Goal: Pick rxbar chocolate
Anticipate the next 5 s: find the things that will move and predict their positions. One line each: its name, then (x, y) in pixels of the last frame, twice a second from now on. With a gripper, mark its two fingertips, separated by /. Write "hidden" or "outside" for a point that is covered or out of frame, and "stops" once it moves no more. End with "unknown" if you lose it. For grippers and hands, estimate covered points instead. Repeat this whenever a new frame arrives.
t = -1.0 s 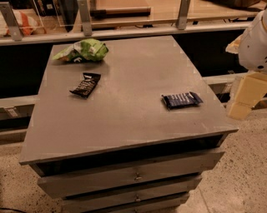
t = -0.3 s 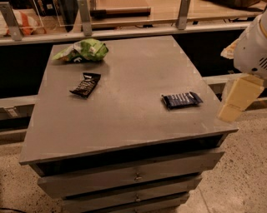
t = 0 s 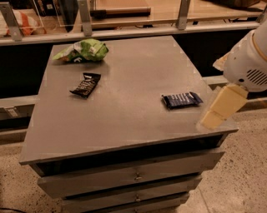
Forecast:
robot gripper: (201, 129)/(214, 65) (175, 135)/(195, 73) (157, 134)/(178, 71) (147, 132)/(168, 68) (144, 129)/(167, 67) (124, 119)/(149, 64) (106, 109)/(133, 60) (91, 103)/(118, 57) (79, 99)/(105, 57) (74, 102)/(101, 61) (71, 105)/(98, 65)

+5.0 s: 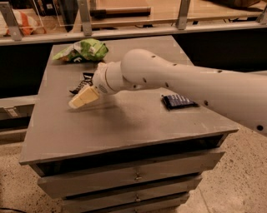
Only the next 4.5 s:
black chocolate RXBAR: (86, 86) (85, 86) (80, 89) (76, 91) (72, 94) (77, 85) (83, 75) (78, 87) (76, 90) (76, 90)
robot gripper: (71, 105)/(98, 65) (72, 107)/(97, 70) (72, 107)/(88, 78) (71, 106)/(84, 82) (71, 104)/(80, 85) (73, 92)/(83, 76) (77, 79)/(88, 66) (82, 69)/(87, 64) (84, 66)/(86, 63) (83, 66)/(86, 63)

